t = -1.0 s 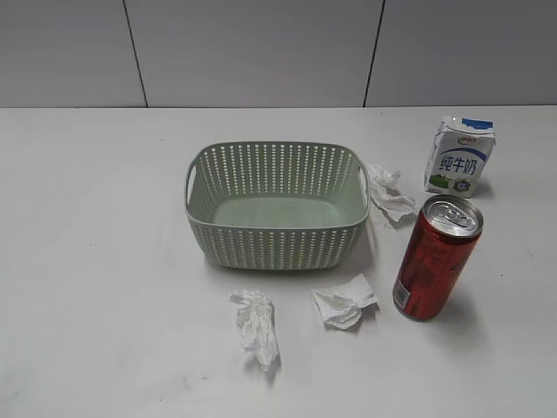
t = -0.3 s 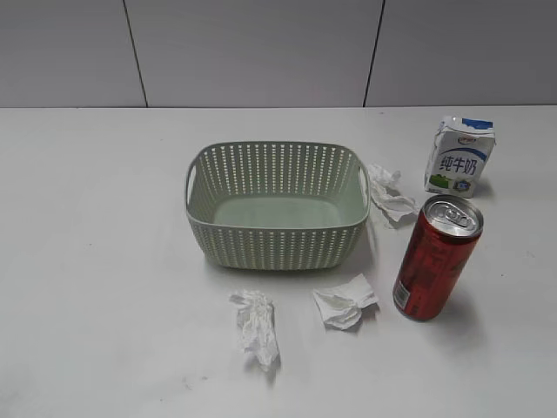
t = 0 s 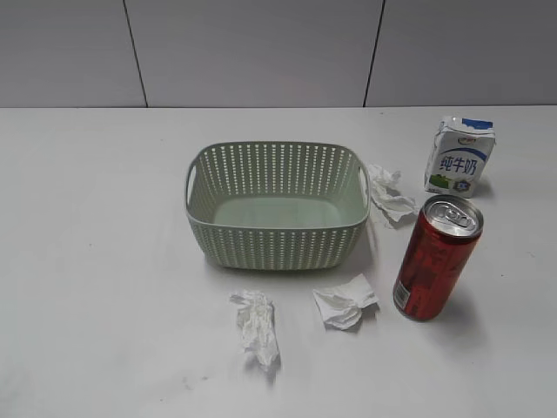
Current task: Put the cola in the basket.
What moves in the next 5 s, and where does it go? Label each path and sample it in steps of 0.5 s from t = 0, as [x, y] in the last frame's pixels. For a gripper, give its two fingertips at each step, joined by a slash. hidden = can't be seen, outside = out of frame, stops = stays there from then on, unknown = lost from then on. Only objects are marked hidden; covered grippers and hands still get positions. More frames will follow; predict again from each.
red cola can: [438, 259] [438, 259] [438, 259] [436, 261] [440, 271] [381, 170] [320, 92] [284, 174] [280, 185] [276, 185] [275, 184]
robot's right gripper: outside outside [451, 214]/[501, 205] [422, 249]/[470, 239] [421, 252]/[465, 243] [395, 73]/[440, 66] [288, 97]/[327, 79] [265, 173]/[298, 153] [260, 184]/[293, 164] [252, 155]/[296, 131] [394, 58]/[444, 52]

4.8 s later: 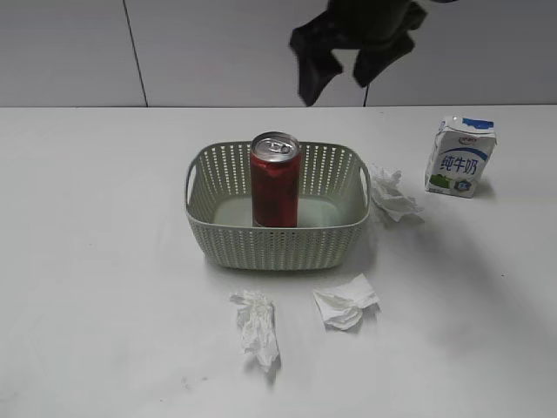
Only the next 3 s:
robot's right gripper: [315, 94]/[363, 80] [511, 81]/outside outside outside outside outside outside

